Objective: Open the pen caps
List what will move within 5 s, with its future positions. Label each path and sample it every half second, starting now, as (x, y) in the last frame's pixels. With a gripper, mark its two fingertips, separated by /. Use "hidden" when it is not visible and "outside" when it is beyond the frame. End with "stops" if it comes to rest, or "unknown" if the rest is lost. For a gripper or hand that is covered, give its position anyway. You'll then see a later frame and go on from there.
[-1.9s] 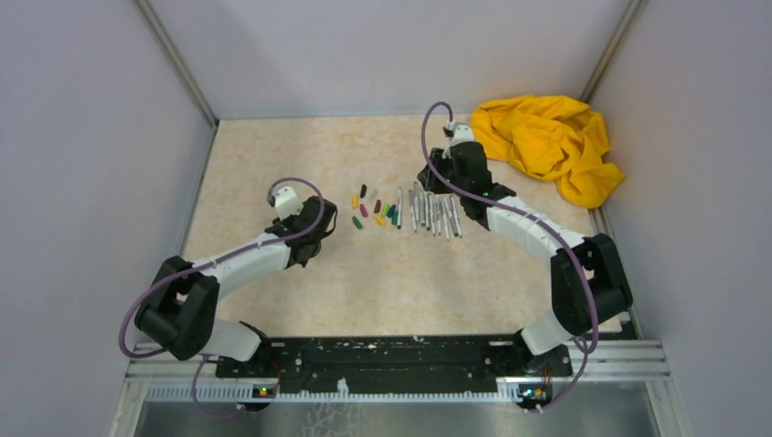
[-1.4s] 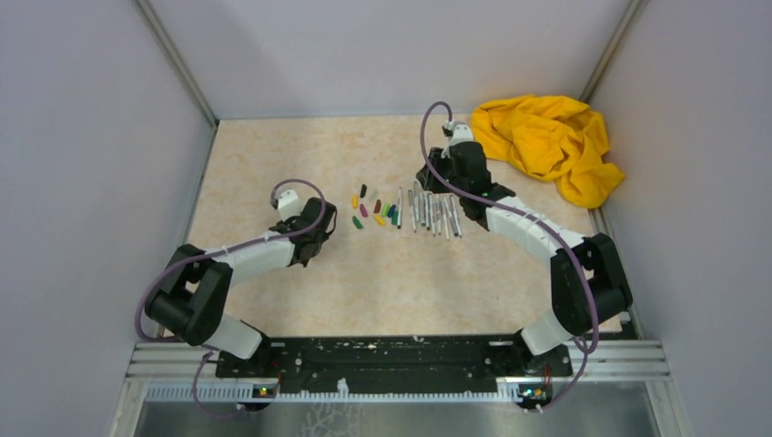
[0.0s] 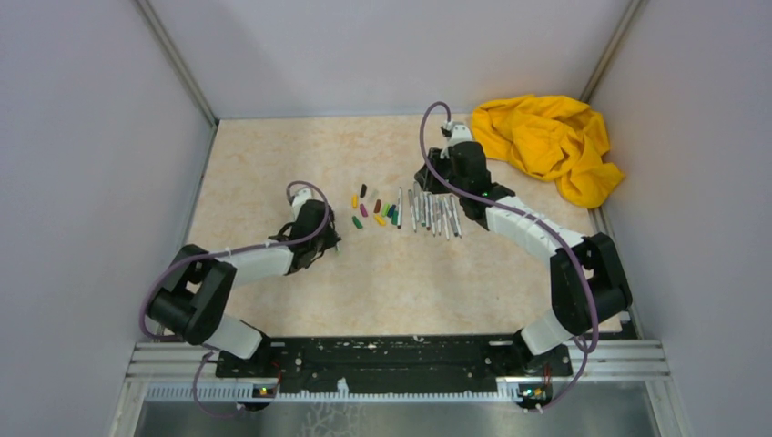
white pen with blue tip: (334, 233) (371, 219) (378, 216) (382, 216) (386, 217) (387, 218) (387, 229) (377, 216) (354, 210) (350, 206) (363, 196)
dark blue pen cap: hidden (378, 196) (385, 194) (388, 194) (388, 194) (388, 196) (403, 166) (408, 167) (392, 200) (378, 207) (366, 224)
robot's left gripper: (335, 234)/(335, 234) (370, 220)/(370, 220) (377, 218)/(377, 218) (383, 217)/(383, 217) (386, 219)/(386, 219) (387, 221)/(387, 221) (388, 237)/(388, 237) (375, 224)/(375, 224) (353, 214)/(353, 214) (351, 208)/(351, 208) (362, 199)/(362, 199)
robot's right gripper: (416, 175)/(423, 175) (397, 180)/(404, 179) (390, 190)/(397, 189) (386, 192)/(393, 191) (386, 190)/(386, 190) (387, 189)/(387, 189) (405, 154)/(405, 154) (411, 152)/(411, 152) (390, 201)/(391, 201) (379, 207)/(383, 207) (386, 201)/(391, 200)

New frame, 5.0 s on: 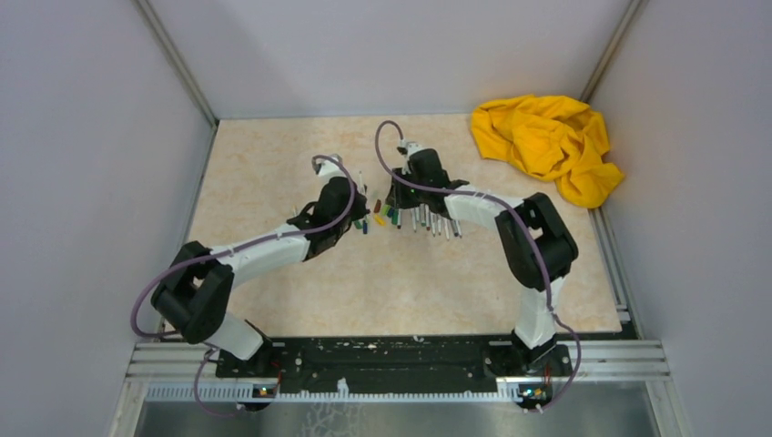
white pen with blue tip: (364, 196) (398, 202) (407, 204) stops
white pen with magenta tip: (297, 227) (297, 227) (297, 227) (297, 227) (297, 227) (297, 227) (297, 227) (297, 225) (300, 221) (309, 216) (342, 200)
magenta pen cap: hidden (300, 244) (300, 244) (300, 244) hidden (300, 244) (300, 244) (302, 242) (307, 239) (317, 234) (347, 220)
robot's left gripper: (363, 199)/(363, 199) (401, 201)/(401, 201) (405, 204)/(406, 204) (400, 205)/(408, 204) (349, 197)/(358, 193) (301, 218)/(311, 212) (291, 223)/(300, 217) (290, 226)/(299, 220) (296, 219)/(296, 219) (308, 218)/(308, 218) (340, 189)/(340, 189)
robot's right gripper: (388, 200)/(393, 199) (421, 178)/(427, 178) (425, 183)/(431, 183) (425, 183)/(431, 184) (422, 184)/(428, 184) (411, 184)/(416, 184) (409, 183)/(415, 183) (409, 183)/(414, 183) (409, 184)/(414, 183) (407, 188)/(412, 188) (387, 203)/(391, 202)

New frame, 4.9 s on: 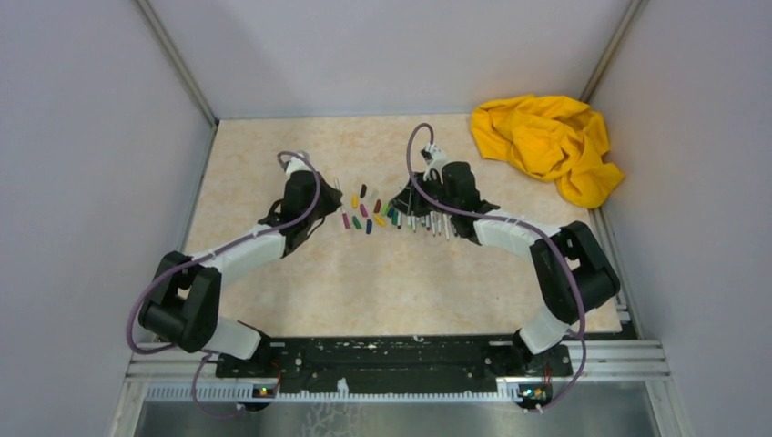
white pen with magenta tip: (340, 200) (351, 196) (361, 191) (369, 191) (370, 191) (370, 191) (370, 191) (335, 168) (332, 181) (334, 180) (339, 180)
magenta pen cap: (346, 221) (356, 217) (365, 214) (373, 212) (375, 212) (375, 212) (375, 212) (383, 230) (376, 211) (377, 214) (380, 217)
robot's left gripper: (338, 193)/(338, 193) (351, 184)/(351, 184) (362, 182)/(362, 182) (369, 184)/(369, 184) (369, 185)/(371, 184) (369, 182)/(374, 181) (368, 180)/(368, 180) (333, 151)/(333, 151) (323, 163)/(323, 163) (329, 166)/(329, 166) (334, 167)/(334, 167)
robot's right gripper: (389, 202)/(394, 201) (373, 208)/(376, 207) (368, 209)/(371, 208) (365, 212)/(369, 211) (369, 212)/(369, 212) (369, 215)/(369, 215) (370, 215)/(371, 215) (381, 230)/(381, 230) (373, 209)/(373, 209) stops

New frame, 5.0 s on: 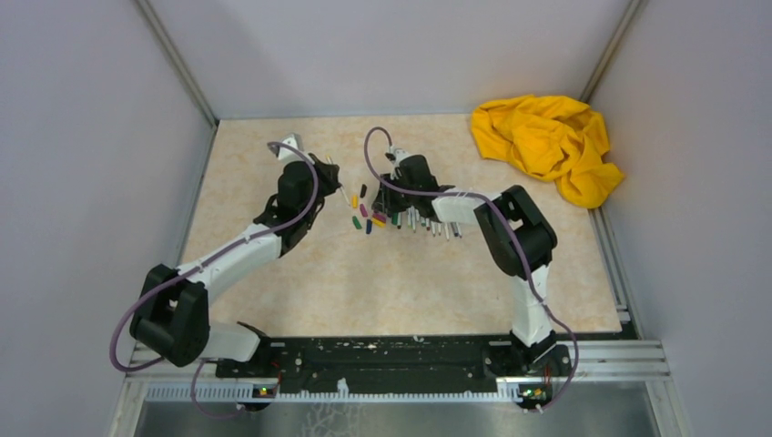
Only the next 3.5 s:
white pen with magenta tip: (339, 180) (368, 180) (398, 186) (410, 197) (417, 204) stops
robot's left gripper: (335, 167)/(335, 167) (368, 165)/(368, 165) (400, 177)/(400, 177) (410, 181)/(410, 181) (418, 194)/(418, 194) (413, 197)/(422, 195) (398, 186)/(419, 182) (326, 181)/(360, 179)
robot's right gripper: (372, 206)/(377, 206) (411, 183)/(417, 183) (442, 189)/(448, 189) (445, 196)/(452, 196) (447, 192)/(453, 192) (448, 194)/(454, 194) (450, 191)/(462, 191) (467, 177)/(497, 180)

